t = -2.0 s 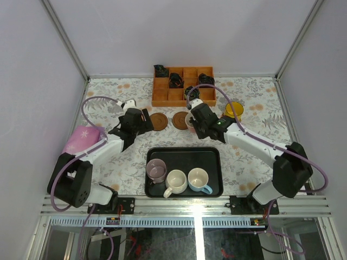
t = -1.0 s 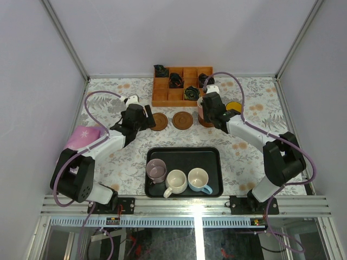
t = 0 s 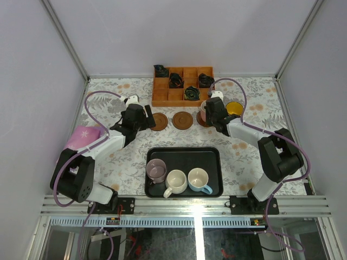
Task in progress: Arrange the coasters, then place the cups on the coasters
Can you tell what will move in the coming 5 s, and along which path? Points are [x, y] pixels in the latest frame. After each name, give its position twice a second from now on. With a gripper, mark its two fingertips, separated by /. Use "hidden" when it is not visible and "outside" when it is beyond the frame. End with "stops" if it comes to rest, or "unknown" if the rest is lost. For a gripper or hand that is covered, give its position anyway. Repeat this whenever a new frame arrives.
robot's right gripper: [209, 119]/[211, 119] [209, 121]/[211, 121] [210, 121]/[211, 121] [211, 122]/[213, 122] [211, 120]/[213, 120] [210, 117]/[212, 117] [210, 118]/[212, 118] [206, 118]/[216, 117] [210, 118]/[221, 116] [206, 151]/[217, 146] [203, 170]/[214, 163]

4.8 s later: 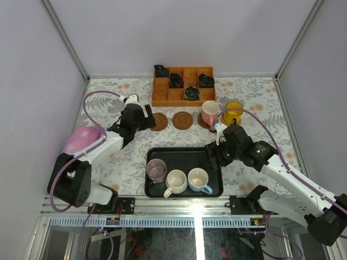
light blue mug: [198, 180] [198, 180] [198, 180] [198, 179] [196, 174] [194, 169] hidden hidden hidden hidden hidden
robot's left gripper: [138, 123]/[154, 119] [139, 124]/[154, 120] [139, 124]/[154, 121] [139, 125]/[154, 121] [139, 126]/[154, 122] [139, 126]/[154, 123] [139, 127]/[155, 123] [140, 127]/[155, 124] [135, 122]/[151, 120] [132, 123]/[148, 121] [132, 124]/[148, 122]
robot's right gripper: [205, 165]/[216, 159] [202, 179]/[212, 169] [201, 192]/[211, 180] [202, 193]/[212, 183] [201, 189]/[208, 183] [202, 181]/[203, 180] [206, 175]/[207, 174] [194, 153]/[196, 152] [179, 128]/[181, 128] [182, 122]/[184, 122] [184, 122]/[185, 122]

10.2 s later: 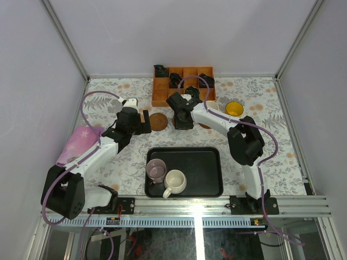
robot's left gripper: [132, 126]/[149, 125] [132, 126]/[149, 124] [132, 126]/[149, 124] [132, 126]/[149, 125] [132, 126]/[149, 125] [132, 126]/[149, 125] [132, 126]/[149, 125] [131, 126]/[148, 124] [131, 129]/[148, 127] [134, 137]/[153, 135] [132, 139]/[151, 136]
robot's right gripper: [180, 129]/[186, 128] [182, 127]/[185, 127] [182, 126]/[185, 126] [182, 125]/[185, 125] [181, 125]/[187, 125] [181, 124]/[187, 124] [180, 124]/[188, 124] [187, 126]/[200, 125] [198, 146]/[208, 144] [185, 157]/[196, 151] [180, 172]/[189, 165]

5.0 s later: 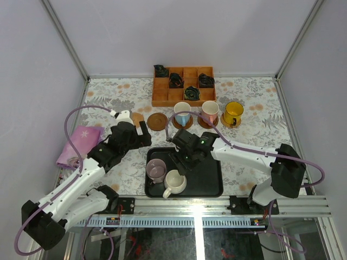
cream mug: [175, 183] [179, 180] [188, 170] [190, 160] [191, 159] [191, 159] [191, 159] [191, 159] [191, 159] [190, 158] [189, 149]
robot's left gripper: [132, 139]/[151, 136] [132, 139]/[151, 137] [140, 139]/[158, 140] [154, 138]/[169, 147] [164, 147]/[174, 161] [176, 156]/[183, 172] [178, 156]/[186, 169] [180, 157]/[187, 168] [180, 158]/[186, 166] [183, 162]/[184, 164] [180, 154]/[182, 156]
robot's right gripper: [180, 173]/[189, 166] [186, 172]/[188, 170] [198, 163]/[199, 162] [198, 155]/[203, 154] [201, 146]/[212, 144] [216, 133]/[228, 134] [221, 134]/[233, 136] stops

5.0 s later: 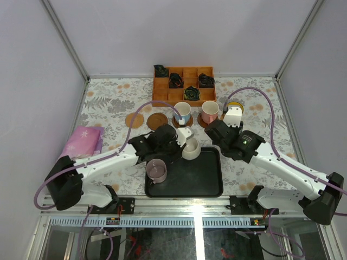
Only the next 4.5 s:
cream mug: [189, 148] [171, 120] [156, 104] [156, 108] [156, 114] [156, 116] stops
robot's left gripper: [180, 154]/[182, 156] [168, 122]/[170, 123] [152, 114]/[154, 114] [153, 116]/[155, 116] [153, 122]/[155, 122] [154, 125]/[156, 125] [154, 125]/[156, 125] [152, 123]/[159, 122] [149, 124]/[159, 123] [146, 125]/[160, 124]
robot's right gripper: [219, 135]/[231, 136] [222, 125]/[234, 125] [233, 109]/[244, 111] [228, 110]/[239, 111] [226, 111]/[236, 112] [224, 111]/[235, 112] [224, 112]/[235, 112] [223, 112]/[233, 113] stops

